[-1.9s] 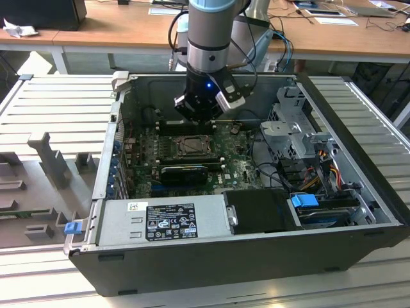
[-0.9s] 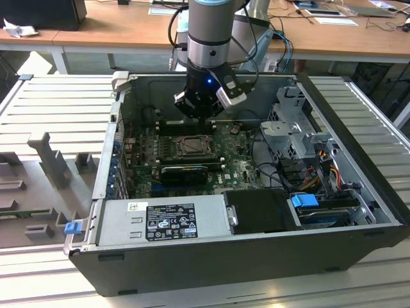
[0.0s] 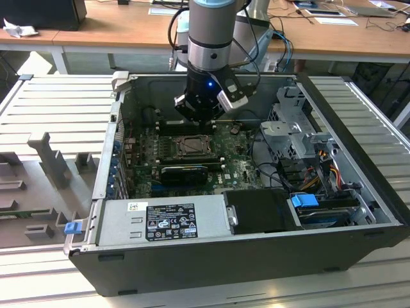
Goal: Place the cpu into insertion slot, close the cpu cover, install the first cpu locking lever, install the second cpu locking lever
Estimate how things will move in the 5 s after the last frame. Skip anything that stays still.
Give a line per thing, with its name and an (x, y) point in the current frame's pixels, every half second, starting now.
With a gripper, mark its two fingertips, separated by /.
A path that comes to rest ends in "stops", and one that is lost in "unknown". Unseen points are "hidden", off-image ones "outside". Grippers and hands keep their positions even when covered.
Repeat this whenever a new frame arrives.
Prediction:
gripper: (201, 132)/(201, 132) (202, 137)/(202, 137) (202, 138)/(202, 138) (202, 139)/(202, 139) (203, 142)/(203, 142) (203, 144)/(203, 144) (203, 147)/(202, 147) (193, 151)/(192, 151) (189, 152)/(189, 152) stops

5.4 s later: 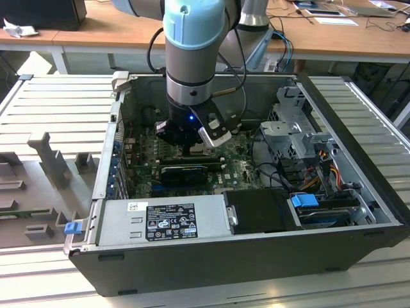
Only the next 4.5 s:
gripper: (186, 153)/(186, 153) (184, 154)/(184, 154) (182, 155)/(181, 155) (178, 157)/(178, 157) (178, 156)/(177, 156) (177, 156)/(177, 156) (175, 155)/(175, 155) (175, 155)/(175, 155) (175, 152)/(175, 152) (175, 150)/(175, 150)

